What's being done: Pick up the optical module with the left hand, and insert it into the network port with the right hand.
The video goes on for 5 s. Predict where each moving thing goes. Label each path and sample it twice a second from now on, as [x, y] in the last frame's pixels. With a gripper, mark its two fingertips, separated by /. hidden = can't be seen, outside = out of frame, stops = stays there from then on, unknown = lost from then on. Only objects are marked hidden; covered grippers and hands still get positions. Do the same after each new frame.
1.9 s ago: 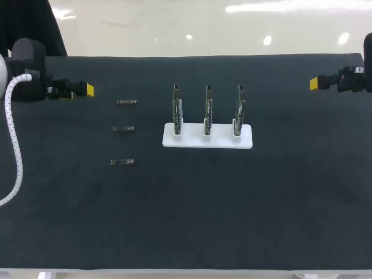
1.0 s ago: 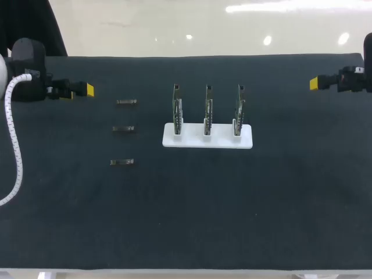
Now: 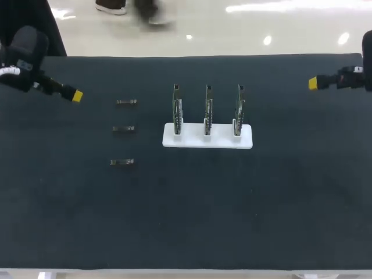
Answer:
robot's left gripper: [57, 88]/[82, 99] [58, 88]/[82, 99] [58, 88]/[82, 99] [58, 88]/[82, 99] [58, 88]/[82, 99] [65, 97]/[86, 113] [87, 121]/[95, 149] [104, 132]/[105, 161] [111, 138]/[112, 165] [113, 143]/[113, 170] [114, 147]/[115, 175]
robot's right gripper: [313, 87]/[338, 87] [304, 79]/[325, 62] [271, 71]/[282, 42] [256, 80]/[256, 51] [259, 77]/[255, 52] stops

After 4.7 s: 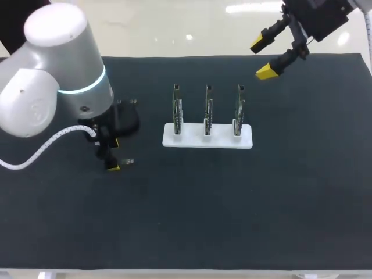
small metal optical module: [122, 162] [122, 162] [117, 151] [103, 123] [85, 88] [75, 83] [81, 72] [115, 65] [143, 62] [161, 65] [167, 67]
robot's left gripper: [114, 144]/[115, 172] [113, 150]/[114, 176] [114, 156]/[114, 167] [96, 123]/[96, 133] [83, 90]/[81, 101] [76, 86]/[73, 97] [80, 78]/[78, 90] [122, 69]/[121, 80] [149, 67]/[148, 78] [165, 69]/[165, 81] [170, 70]/[170, 81]

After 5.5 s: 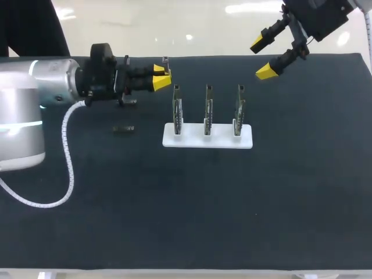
robot's left gripper: [170, 70]/[170, 81] [170, 70]/[170, 81] [170, 70]/[170, 81] [170, 70]/[170, 81] [170, 70]/[170, 81] [170, 70]/[170, 81] [170, 70]/[170, 81] [170, 70]/[170, 81] [170, 62]/[169, 89] [153, 61]/[153, 87] [124, 59]/[120, 84]
robot's right gripper: [259, 76]/[254, 52] [221, 70]/[220, 45] [181, 61]/[185, 37] [164, 67]/[169, 42] [157, 74]/[162, 50] [158, 66]/[161, 51] [160, 66]/[162, 54] [162, 64]/[162, 60] [161, 62]/[161, 58] [163, 60]/[164, 56] [163, 59]/[163, 55]

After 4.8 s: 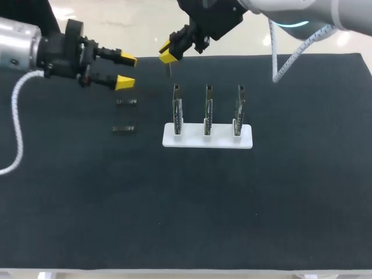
small metal optical module: [168, 66] [166, 64] [164, 62] [168, 65] [170, 71] [173, 74] [175, 76] [176, 77] stops
robot's left gripper: [135, 60]/[132, 85] [111, 60]/[103, 84] [108, 58]/[98, 82] stops
robot's right gripper: [163, 59]/[163, 55] [161, 58]/[161, 53] [160, 56]/[160, 52] [164, 58]/[164, 54] [166, 66]/[166, 62] [170, 70]/[170, 66] [171, 71]/[171, 67] [173, 71]/[173, 67] [171, 72]/[171, 68] [172, 73]/[172, 69] [174, 74]/[174, 70]

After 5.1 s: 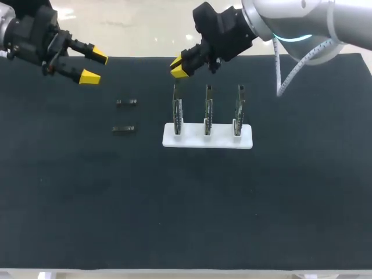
small metal optical module: [177, 79] [177, 78] [176, 77] [177, 78] [177, 79] [177, 81] [176, 83] [176, 84] [176, 85] stops
robot's right gripper: [174, 74]/[174, 70] [173, 72]/[173, 69] [171, 72]/[171, 68] [173, 73]/[173, 69] [174, 74]/[174, 70] [173, 76]/[173, 72] [173, 78]/[173, 73] [173, 80]/[173, 76] [172, 87]/[172, 70] [172, 76]/[173, 70] [173, 73]/[173, 73]

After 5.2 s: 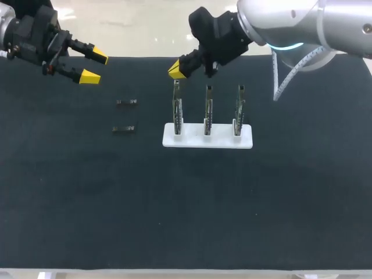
robot's right gripper: [172, 75]/[172, 75] [172, 80]/[172, 80] [172, 80]/[172, 80] [174, 80]/[174, 80] [175, 82]/[175, 81] [174, 83]/[174, 83] [179, 72]/[179, 72] [210, 55]/[210, 55] [250, 46]/[250, 45] [264, 46]/[264, 44] [267, 57]/[262, 37]

